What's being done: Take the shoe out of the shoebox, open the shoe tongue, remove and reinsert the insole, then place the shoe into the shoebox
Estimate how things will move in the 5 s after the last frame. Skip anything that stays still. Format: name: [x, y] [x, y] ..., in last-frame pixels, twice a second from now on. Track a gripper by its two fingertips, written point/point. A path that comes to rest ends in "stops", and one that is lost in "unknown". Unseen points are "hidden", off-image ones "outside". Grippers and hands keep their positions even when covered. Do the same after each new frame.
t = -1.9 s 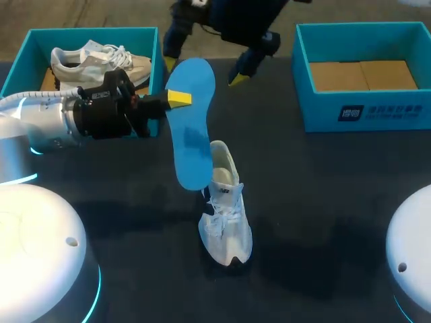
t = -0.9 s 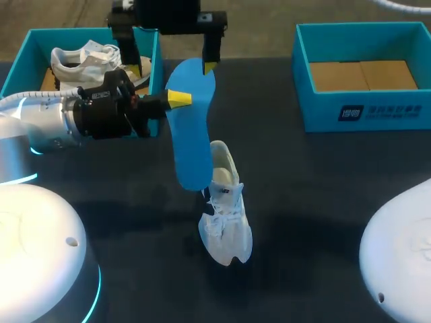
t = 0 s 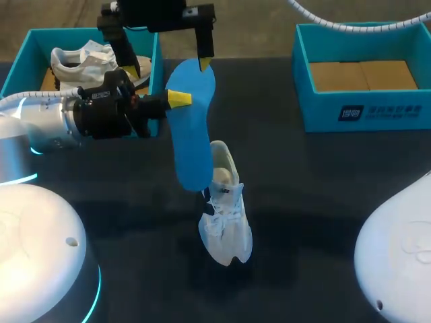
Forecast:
blue and black insole: [191, 122] [191, 122] [191, 122] [191, 122] [191, 122] [191, 122] [191, 122] [191, 122] [191, 120] [190, 115] [187, 98]
robot's right gripper: [142, 76]/[198, 69] [140, 76]/[197, 70] [175, 84]/[232, 85] [210, 91]/[263, 102] [218, 84]/[265, 100] [226, 86]/[263, 109] [229, 87]/[256, 114] [235, 93]/[253, 122] [239, 96]/[251, 125] stops

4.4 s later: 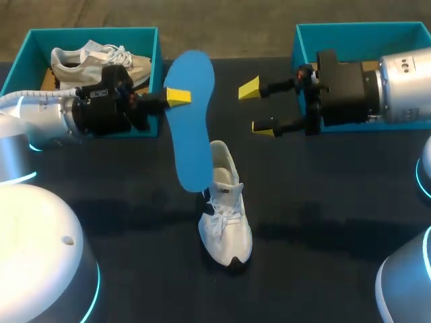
blue and black insole: [191, 118] [187, 102] [187, 87] [184, 82] [183, 92] [184, 100] [183, 113] [186, 116] [197, 115] [207, 113] [208, 113]
robot's left gripper: [191, 99]/[190, 97] [186, 95]/[185, 95] [188, 92]/[187, 93] [185, 90]/[185, 92] [184, 96]/[184, 99] [186, 97]/[186, 100] [182, 112]/[183, 115] [186, 114]/[187, 116] [199, 114]/[199, 116] [210, 111]/[210, 113] [209, 110]/[209, 112]
robot's right gripper: [239, 96]/[252, 125] [239, 95]/[252, 125] [239, 95]/[252, 125] [239, 95]/[252, 125] [239, 95]/[252, 125] [239, 95]/[251, 125] [239, 95]/[251, 125] [235, 99]/[247, 128] [217, 101]/[230, 129] [207, 115]/[213, 128] [206, 117]/[210, 126]

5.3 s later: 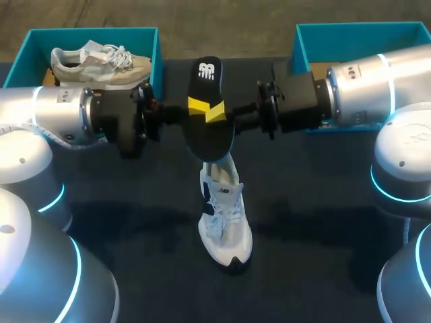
blue and black insole: [207, 112] [208, 113] [212, 113] [217, 109] [219, 98] [221, 92] [223, 91] [226, 87] [229, 84] stops
robot's left gripper: [209, 110]/[209, 112] [210, 111]/[210, 113] [207, 106]/[208, 117] [184, 100]/[186, 128] [163, 109]/[160, 135] [162, 110]/[156, 136] [163, 111]/[156, 136] [163, 112]/[152, 145] [158, 125]/[141, 162] [165, 139]/[151, 177] [165, 139]/[153, 175]
robot's right gripper: [206, 119]/[209, 126] [207, 122]/[208, 124] [207, 120]/[208, 122] [217, 119]/[217, 120] [220, 110]/[220, 110] [221, 111]/[221, 112] [221, 112]/[222, 112] [227, 106]/[228, 106] [234, 107]/[234, 107] [229, 106]/[229, 106] [229, 107]/[230, 107]

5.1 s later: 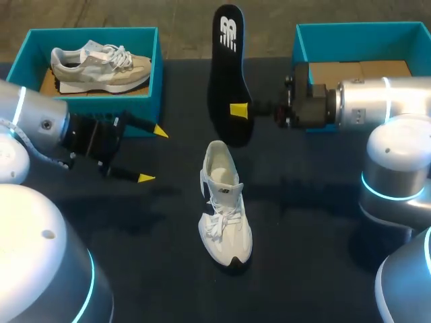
blue and black insole: [230, 82] [231, 91] [227, 96] [224, 96] [221, 99] [215, 108] [214, 117] [215, 125] [217, 132] [215, 140] [216, 144]
robot's left gripper: [165, 139]/[153, 175] [169, 139]/[158, 175] [175, 143]/[167, 178] [180, 139]/[173, 175] [182, 142]/[174, 177] [181, 143]/[174, 178] [186, 141]/[181, 175] stops
robot's right gripper: [231, 109]/[231, 108] [232, 118]/[232, 117] [228, 119]/[228, 119] [226, 121]/[226, 120] [223, 123]/[223, 122] [217, 132]/[217, 131] [214, 139]/[214, 139] [216, 146]/[216, 145] [218, 152]/[218, 152] [216, 162]/[216, 161] [216, 169]/[216, 169]

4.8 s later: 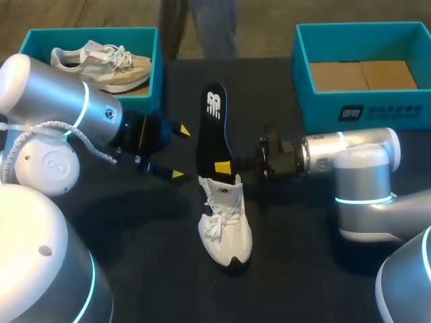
blue and black insole: [215, 144] [218, 143] [219, 143] [219, 143] [217, 151] [220, 151] [220, 151] [219, 157] [222, 164] [221, 168] [221, 171]
robot's left gripper: [186, 138]/[180, 172] [187, 139]/[181, 174] [186, 139]/[180, 174] [190, 138]/[185, 173] [190, 137]/[185, 172] [191, 137]/[183, 172] [188, 131]/[179, 165] [191, 128]/[180, 161] [192, 128]/[181, 161] stops
robot's right gripper: [215, 168]/[215, 167] [216, 168]/[216, 167] [214, 163]/[215, 160] [214, 158]/[215, 158] [213, 167]/[213, 167] [212, 169]/[213, 166] [213, 162]/[213, 157] [212, 166]/[212, 166] [210, 174]/[210, 173] [210, 164]/[211, 160] [211, 165]/[211, 165]

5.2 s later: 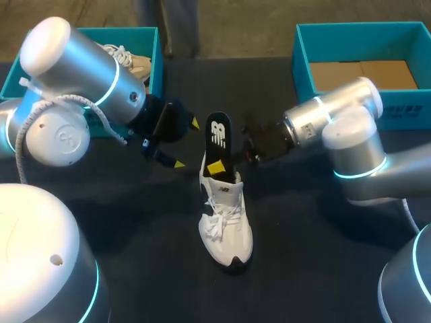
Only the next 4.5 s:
blue and black insole: [220, 172] [222, 176] [222, 176] [221, 181] [221, 185] [222, 189] [222, 190] [221, 196] [222, 199] [222, 201]
robot's right gripper: [209, 170]/[209, 170] [208, 173]/[208, 171] [210, 167]/[211, 164] [215, 167]/[215, 167] [213, 181]/[213, 180] [214, 172]/[214, 169] [221, 166]/[222, 164] [217, 175]/[217, 175] [216, 174]/[217, 172] [220, 163]/[220, 161]

